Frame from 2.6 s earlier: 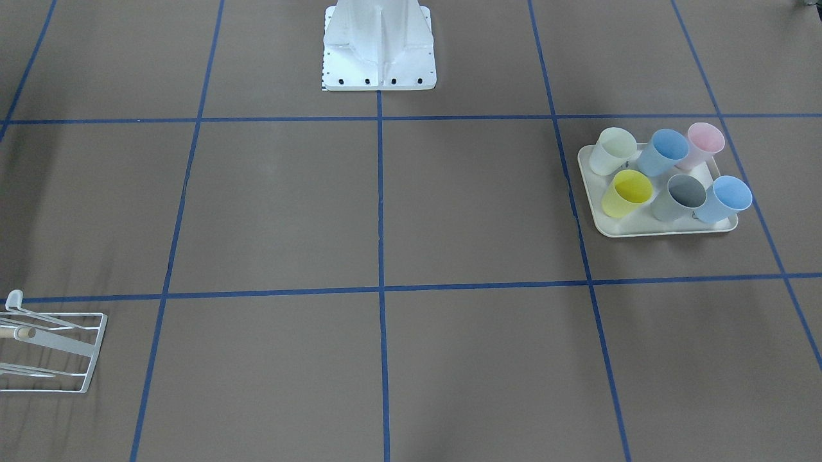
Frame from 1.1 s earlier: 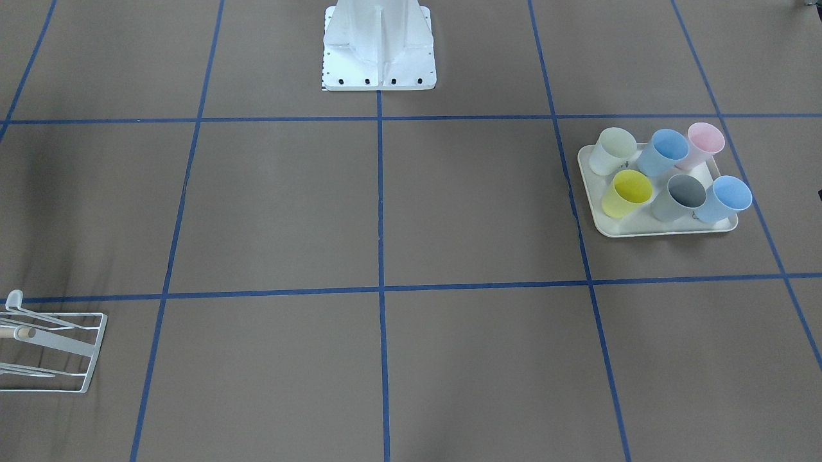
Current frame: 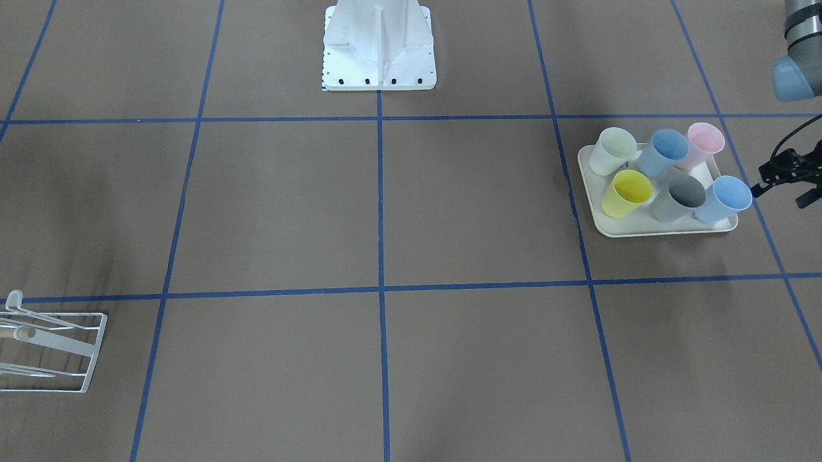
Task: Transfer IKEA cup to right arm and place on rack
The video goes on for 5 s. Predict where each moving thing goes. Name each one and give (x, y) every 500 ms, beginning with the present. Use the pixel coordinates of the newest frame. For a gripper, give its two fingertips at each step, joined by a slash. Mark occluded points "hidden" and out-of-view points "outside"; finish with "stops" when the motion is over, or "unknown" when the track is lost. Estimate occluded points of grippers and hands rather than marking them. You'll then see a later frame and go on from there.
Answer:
light blue cup: (724, 199) (724, 199) (724, 199) (734, 203) (757, 211) (757, 223) (731, 239) (705, 254) (634, 245) (535, 220) (490, 195)
robot's left gripper: (797, 204)/(755, 194) (773, 204)/(735, 194) (761, 204)/(730, 195) (742, 203)/(728, 199) (749, 205)/(748, 205) outside outside (762, 257)/(761, 257) (652, 244)/(652, 244) (545, 220)/(545, 219) (511, 195)/(512, 194)
robot's right gripper: outside (5, 200)/outside (6, 199)/outside (7, 199)/outside (8, 200)/outside (33, 208)/outside (103, 238)/(39, 254) (204, 239)/(148, 253) (298, 209)/(254, 226) (348, 169)/(315, 195) (359, 146)/(340, 179)

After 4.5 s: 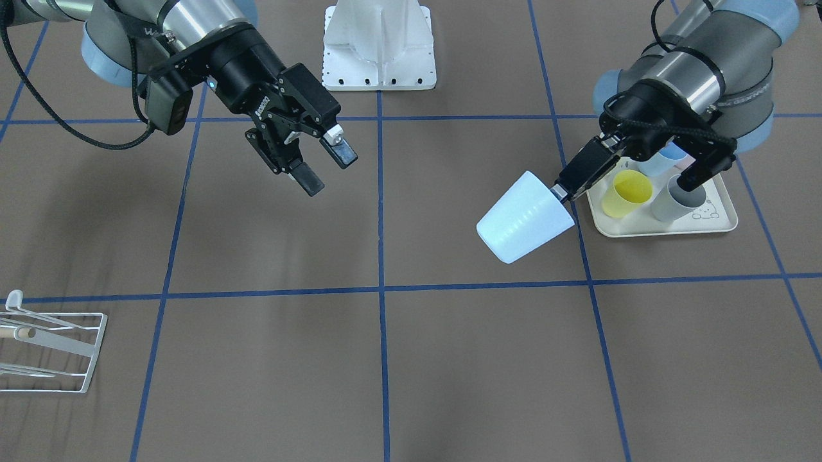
light blue cup: (525, 218) (486, 192) (448, 167) (413, 144) (404, 139) (394, 134) (383, 134) (368, 144) (353, 154) (204, 214) hidden
robot's left gripper: (540, 217)/(540, 217) (507, 192)/(508, 191) (437, 158)/(437, 158) (420, 149)/(420, 149) (404, 141)/(404, 140) (399, 140)/(399, 140) (395, 136)/(396, 136) (392, 138)/(398, 132) (398, 142)/(418, 124) (415, 160)/(428, 135) (470, 189)/(471, 166)
robot's right gripper: (350, 166)/(319, 193) (360, 145)/(341, 178) (375, 134)/(356, 169) (380, 127)/(364, 162) (386, 127)/(371, 161) (389, 126)/(373, 161) (388, 130)/(373, 164) (391, 147)/(379, 169) (370, 160)/(359, 183) (231, 232)/(217, 250) outside

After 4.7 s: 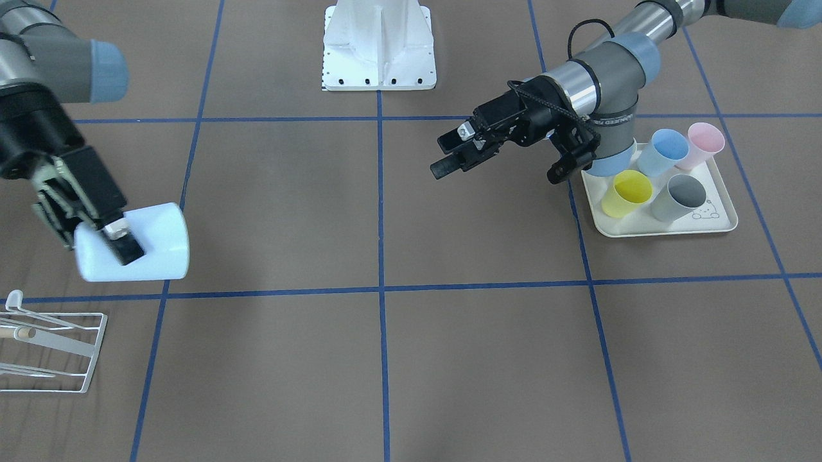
robot's left gripper: (433, 172)/(440, 147) (500, 193)/(500, 169) (535, 190)/(533, 166) (537, 193)/(534, 171) stops
robot's right gripper: (138, 259)/(120, 273) outside outside outside outside outside outside outside outside outside outside

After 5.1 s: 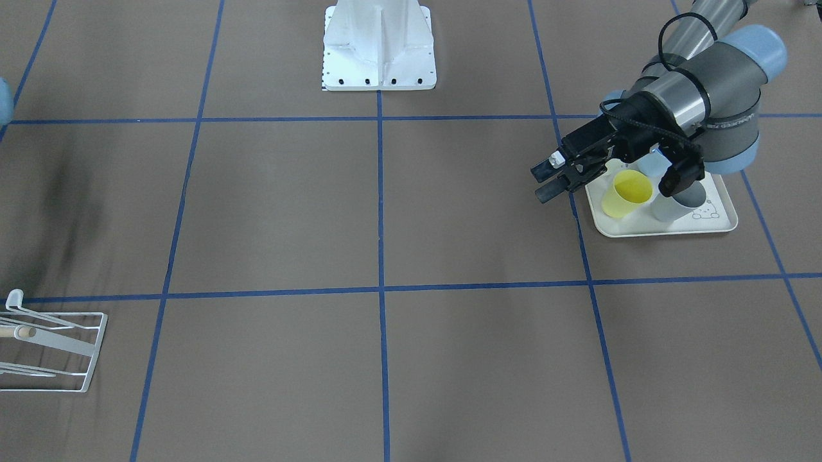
robot's left gripper: (537, 198)/(534, 177) (551, 198)/(545, 175) (613, 205)/(594, 182) (663, 182)/(627, 162) (714, 179)/(672, 161) (735, 195)/(692, 177) (735, 206)/(695, 190) (733, 209)/(696, 195) (732, 209)/(695, 195) (719, 207)/(684, 192) (704, 204)/(686, 197)
robot's right gripper: outside outside outside (33, 211)/outside (73, 206)/(16, 222) (94, 207)/(39, 223) stops

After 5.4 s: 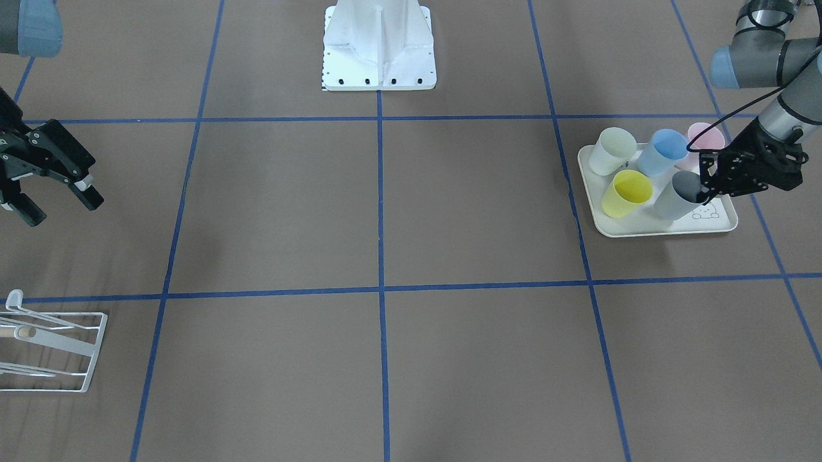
grey cup: (681, 195) (716, 218) (722, 241) (659, 262) (565, 241) (479, 215) (455, 194) (431, 173) (416, 167) (403, 162) (393, 158)
robot's left gripper: (700, 201)/(699, 201) (759, 214)/(757, 214) (761, 244)/(760, 243) (688, 259)/(687, 259) (580, 250)/(579, 249) (476, 211)/(476, 210) (422, 186)/(423, 186) (430, 177)/(431, 177) (423, 172)/(423, 172) (405, 168)/(406, 168) (395, 166)/(396, 165)
robot's right gripper: (97, 207)/(43, 222) (97, 208)/(43, 222) (115, 208)/(63, 223) (157, 214)/(107, 228) (207, 212)/(174, 230) (247, 196)/(226, 219) (284, 168)/(275, 196) (333, 138)/(327, 172) (350, 141)/(343, 173) (360, 147)/(352, 177) (379, 147)/(369, 178)

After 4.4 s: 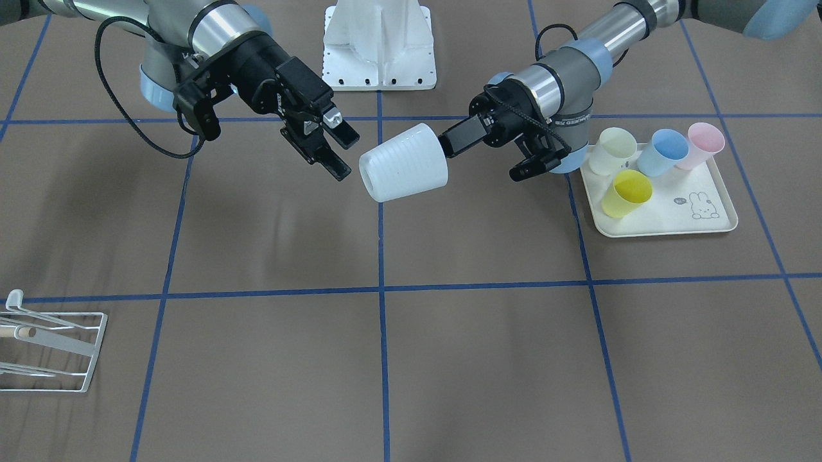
grey cup: (405, 163) (395, 159) (385, 155) (382, 153) (382, 151) (370, 158) (355, 168) (296, 201) (187, 261) (53, 325) hidden
robot's left gripper: (408, 168)/(408, 168) (397, 166)/(397, 166) (389, 161)/(390, 161) (386, 157)/(387, 157) (385, 157)/(385, 157) (383, 156)/(387, 153) (388, 158)/(407, 143) (392, 159)/(411, 143) (403, 177)/(414, 152) (416, 195)/(418, 169) (426, 198)/(429, 174)
robot's right gripper: (355, 146)/(347, 176) (378, 147)/(368, 178) (380, 148)/(370, 179) (379, 155)/(368, 184) (380, 157)/(370, 185) (383, 164)/(375, 186) (366, 174)/(359, 196) (296, 208)/(296, 230) (166, 283)/(160, 299) (29, 355)/(0, 363) outside

